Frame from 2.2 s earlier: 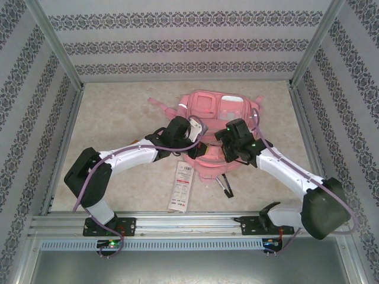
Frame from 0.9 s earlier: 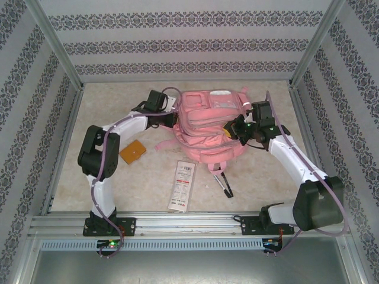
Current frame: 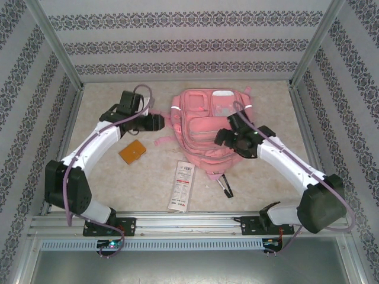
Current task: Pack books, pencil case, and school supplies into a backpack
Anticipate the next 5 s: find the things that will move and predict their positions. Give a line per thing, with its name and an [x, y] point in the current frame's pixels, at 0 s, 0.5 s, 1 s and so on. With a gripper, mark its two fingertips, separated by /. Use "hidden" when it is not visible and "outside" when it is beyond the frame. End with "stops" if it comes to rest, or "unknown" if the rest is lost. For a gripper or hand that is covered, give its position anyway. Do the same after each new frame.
small orange notebook: [133, 151] [133, 151] [133, 151] [139, 167] [146, 183] [146, 183] [145, 183] [145, 183] [145, 183] [148, 181] [152, 179]
robot's left gripper: [157, 123]/[166, 123] [145, 167]/[156, 164] [129, 148]/[148, 145] [131, 148]/[145, 144] [144, 175]/[157, 168] [129, 175]/[142, 166] [136, 182]/[147, 174] [140, 182]/[149, 175] [143, 184]/[151, 177] [134, 177]/[144, 169] [148, 184]/[152, 180]
robot's right gripper: [218, 138]/[238, 147] [215, 159]/[233, 162] [185, 175]/[200, 177] [178, 172]/[192, 174] [159, 171]/[172, 173] [141, 186]/[151, 192] [143, 182]/[152, 187] [149, 171]/[155, 173] [147, 170]/[148, 170] [152, 167]/[152, 167] [151, 167]/[151, 167]

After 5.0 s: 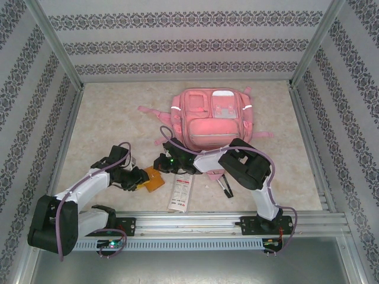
small orange notebook: [152, 179] [152, 179] [152, 179] [158, 162] [167, 160] [228, 141] [260, 150] [249, 151] [234, 144] hidden hidden
white pen with black cap: [221, 185] [221, 185] [221, 185] [221, 185] [221, 185] [221, 185] [221, 185] [223, 186] [226, 190] [229, 193] [231, 193]
robot's left gripper: [148, 184]/[151, 180] [147, 180]/[155, 173] [149, 179]/[149, 179] [154, 163]/[154, 162] [165, 162]/[166, 161] [171, 148]/[176, 149] [204, 136]/[211, 148] [211, 135]/[211, 135] [217, 114]/[217, 114] [220, 116]/[220, 116] [217, 114]/[217, 114]
robot's right gripper: [151, 167]/[151, 167] [150, 165]/[150, 165] [148, 166]/[150, 167] [161, 151]/[169, 152] [164, 161]/[167, 161] [216, 134]/[216, 135] [262, 150]/[263, 151] [243, 153]/[244, 154] [231, 142]/[232, 143] [214, 122]/[214, 123] [213, 115]/[214, 123]

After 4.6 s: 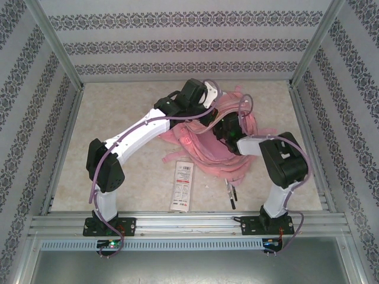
pink backpack: [215, 134] [211, 130] [211, 129] [205, 126] [204, 122] [201, 121] [200, 121] [197, 120] [197, 120] [194, 117] [191, 115]
robot's left gripper: [219, 115]/[219, 115] [217, 114]/[217, 114] [217, 112]/[217, 112] [215, 109]/[215, 109] [204, 107]/[204, 107] [203, 106]/[203, 106] [204, 105]/[204, 105] [203, 104]/[203, 104] [201, 105]/[201, 105] [196, 107]/[196, 107] [184, 122]/[191, 126]
robot's right gripper: [211, 115]/[212, 120] [214, 115]/[215, 122] [200, 114]/[200, 114] [187, 109]/[186, 114] [198, 113]/[198, 124] [199, 120]/[199, 122] [194, 118]/[194, 118] [181, 109]/[181, 109] [188, 115]/[189, 119] [208, 138]/[212, 143] [209, 177]/[220, 175]

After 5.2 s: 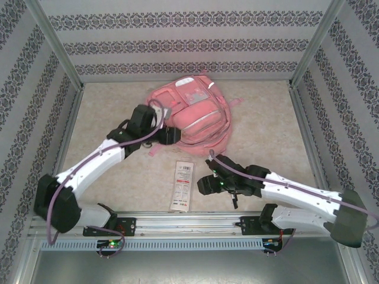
pink backpack: [189, 114] [189, 114] [189, 114] [189, 114] [189, 114] [189, 114] [189, 115] [193, 118] [207, 130] stops
flat white stationery package: [182, 186] [183, 186] [185, 185] [185, 181] [185, 177] [205, 165] [226, 153] [237, 141] [221, 133] hidden hidden
robot's left gripper: [176, 134]/[184, 135] [171, 188]/[179, 185] [181, 191]/[182, 191] [180, 191]/[180, 191] [176, 184]/[181, 183] [192, 123]/[206, 133] [199, 122]/[208, 131] [205, 113]/[205, 113] [213, 105]/[213, 105] stops
robot's right gripper: [198, 185]/[211, 181] [184, 182]/[194, 185] [184, 181]/[191, 185] [178, 183]/[180, 185] [182, 179]/[182, 179] [231, 140]/[231, 140] [247, 143]/[247, 143] [233, 142]/[233, 142] [215, 122]/[215, 122] [203, 108]/[203, 109] [198, 105]/[199, 114]

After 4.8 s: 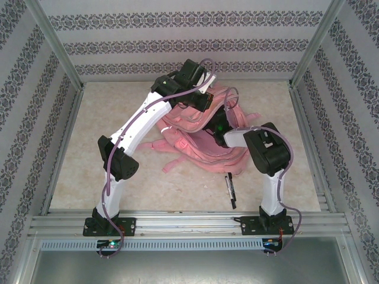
pink backpack: [205, 128] [204, 129] [203, 130] [202, 131] [202, 131] [201, 131] [187, 138] [177, 135] stops
robot's left gripper: [212, 104]/[212, 104] [209, 102]/[209, 102] [209, 106]/[209, 106] [206, 112]/[214, 116] [184, 116]/[194, 118] [180, 123]/[188, 125] [160, 148]/[168, 148] [168, 155]/[175, 158] [166, 145]/[168, 155] [157, 155]/[158, 163] [163, 155]/[163, 155]
robot's right gripper: [197, 104]/[198, 110] [197, 108]/[199, 118] [203, 121]/[208, 131] [227, 144]/[247, 151] [238, 145]/[254, 152] [221, 140]/[229, 143] [204, 135]/[207, 136] [182, 117]/[187, 118] [210, 116]/[216, 118] [215, 129]/[223, 131] [179, 156]/[187, 157]

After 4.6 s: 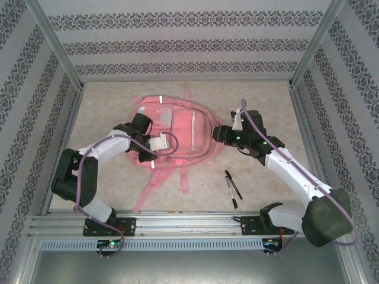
pink backpack: [175, 132] [176, 134] [177, 136] [178, 138] [179, 140] [180, 142] [180, 143] [180, 146] [180, 146] [180, 145] [182, 141]
robot's left gripper: [159, 154]/[159, 156] [164, 157]/[164, 157] [157, 157]/[161, 168] [152, 158]/[155, 168] [160, 159]/[160, 159] [164, 161]/[164, 161] [164, 163]/[164, 163] [162, 166]/[162, 166] [163, 167]/[163, 167] [163, 166]/[163, 166] [155, 158]/[155, 158]
robot's right gripper: [212, 131]/[219, 133] [174, 156]/[183, 158] [175, 159]/[184, 162] [174, 162]/[181, 164] [170, 162]/[179, 165] [172, 161]/[181, 161] [176, 161]/[187, 160] [174, 168]/[184, 167] [179, 171]/[187, 171] [185, 167]/[185, 167] [209, 162]/[209, 162]

